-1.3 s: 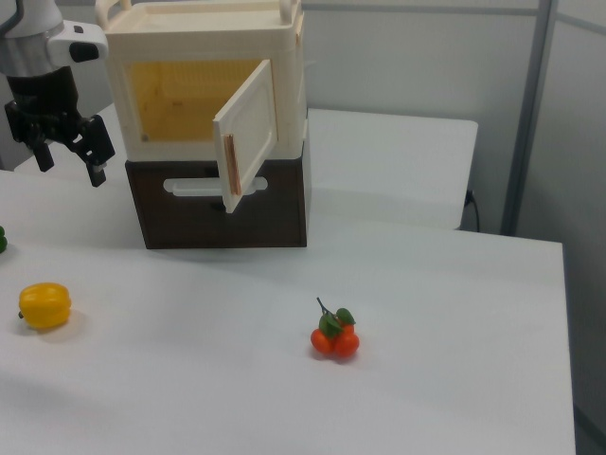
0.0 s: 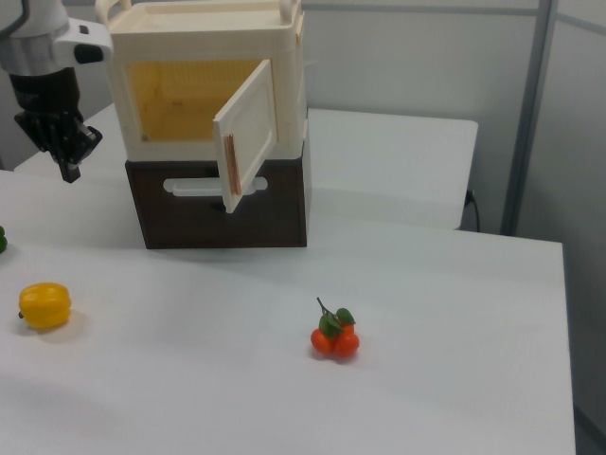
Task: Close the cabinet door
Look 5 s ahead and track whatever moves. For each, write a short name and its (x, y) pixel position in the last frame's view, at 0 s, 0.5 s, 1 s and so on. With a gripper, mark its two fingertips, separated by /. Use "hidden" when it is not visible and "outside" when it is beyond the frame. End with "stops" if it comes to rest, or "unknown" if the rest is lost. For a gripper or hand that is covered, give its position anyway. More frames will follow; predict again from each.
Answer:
cream cabinet door: (247, 133) (247, 133) (247, 133) (242, 132) (230, 129) (218, 126) (208, 121) (201, 113) (200, 109) (200, 105) (200, 102)
gripper: (74, 180)/(74, 180) (117, 158)/(116, 158) (209, 124)/(208, 124) (259, 127)/(259, 127) (237, 125)/(237, 125) (204, 120)/(203, 120) (182, 116)/(181, 116) (176, 109)/(175, 109) (176, 94)/(176, 94) (180, 96)/(180, 95) (182, 97)/(182, 97)

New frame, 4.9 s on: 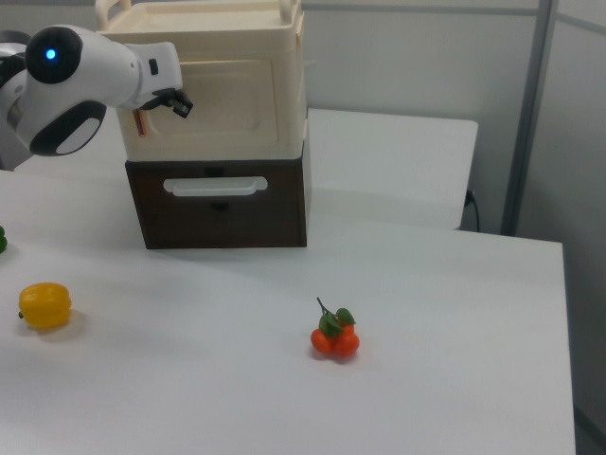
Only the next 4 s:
gripper: (182, 98)/(181, 98) (181, 99)/(180, 99) (178, 98)/(178, 98) (174, 118)/(168, 114) (206, 182)/(169, 157) (186, 221)/(144, 187) (81, 180)/(46, 148) (46, 182)/(3, 169) (86, 188)/(41, 177)

